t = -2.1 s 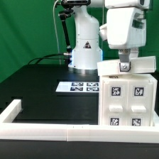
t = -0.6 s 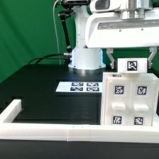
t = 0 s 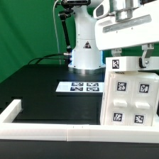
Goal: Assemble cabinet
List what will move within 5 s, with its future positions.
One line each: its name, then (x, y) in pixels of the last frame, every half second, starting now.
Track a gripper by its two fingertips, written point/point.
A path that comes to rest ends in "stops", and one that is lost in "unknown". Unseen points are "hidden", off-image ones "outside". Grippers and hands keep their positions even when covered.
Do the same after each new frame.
white cabinet top block: (133, 64) (134, 64) (135, 65) (127, 68) (127, 68) (127, 68) (128, 68) (129, 68) stops
white cabinet body with doors: (130, 100) (131, 100) (131, 100) (127, 103) stops
gripper: (123, 68)/(142, 66) (127, 67)/(139, 67) (131, 67)/(132, 67) (133, 64)/(132, 64) (132, 58)/(134, 54) (127, 56)/(149, 51) (123, 59)/(155, 52) (118, 57)/(154, 50) (119, 60)/(151, 53) (123, 61)/(140, 56) (124, 63)/(130, 58)

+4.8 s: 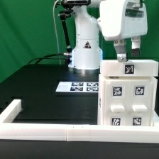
white cabinet top block: (129, 68) (129, 68) (128, 68) (127, 69) (126, 69) (126, 69) (126, 68) (126, 68) (127, 68) (130, 68) (129, 69)
white cabinet body with doors: (127, 104) (127, 104) (126, 104) (125, 104) (123, 104) (124, 104) (125, 103) (126, 102) (127, 102) (129, 103) (129, 103)
gripper: (124, 61)/(134, 57) (125, 67)/(127, 62) (124, 66)/(126, 63) (117, 66)/(126, 63) (112, 66)/(132, 63) (111, 66)/(134, 64) (116, 64)/(140, 63) (118, 64)/(139, 63) (123, 64)/(138, 63) (130, 64)/(136, 64) (134, 64)/(134, 65)

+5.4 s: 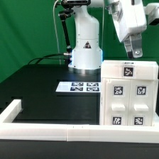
gripper: (132, 59)/(137, 58) (131, 57)/(139, 54) (123, 57)/(153, 52) (119, 57)/(155, 52) (118, 58)/(151, 55) (121, 61)/(142, 57) (127, 68)/(135, 64) (126, 72)/(133, 69) (123, 71)/(136, 68) (118, 70)/(141, 69) (117, 69)/(142, 70)

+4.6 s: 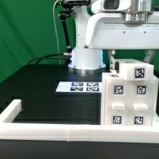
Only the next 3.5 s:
white cabinet top block: (132, 69) (131, 69) (130, 67) (131, 66) (135, 65) (132, 66) (126, 68) (123, 69)
white cabinet body with doors: (129, 103) (129, 103) (130, 101) (130, 100) (131, 98) (128, 100) (124, 102) (122, 103)
gripper: (117, 69)/(141, 69) (117, 69)/(142, 69) (120, 66)/(141, 67) (122, 66)/(139, 68) (132, 65)/(139, 67) (137, 65)/(138, 67) (137, 60)/(142, 62) (138, 55)/(144, 55)

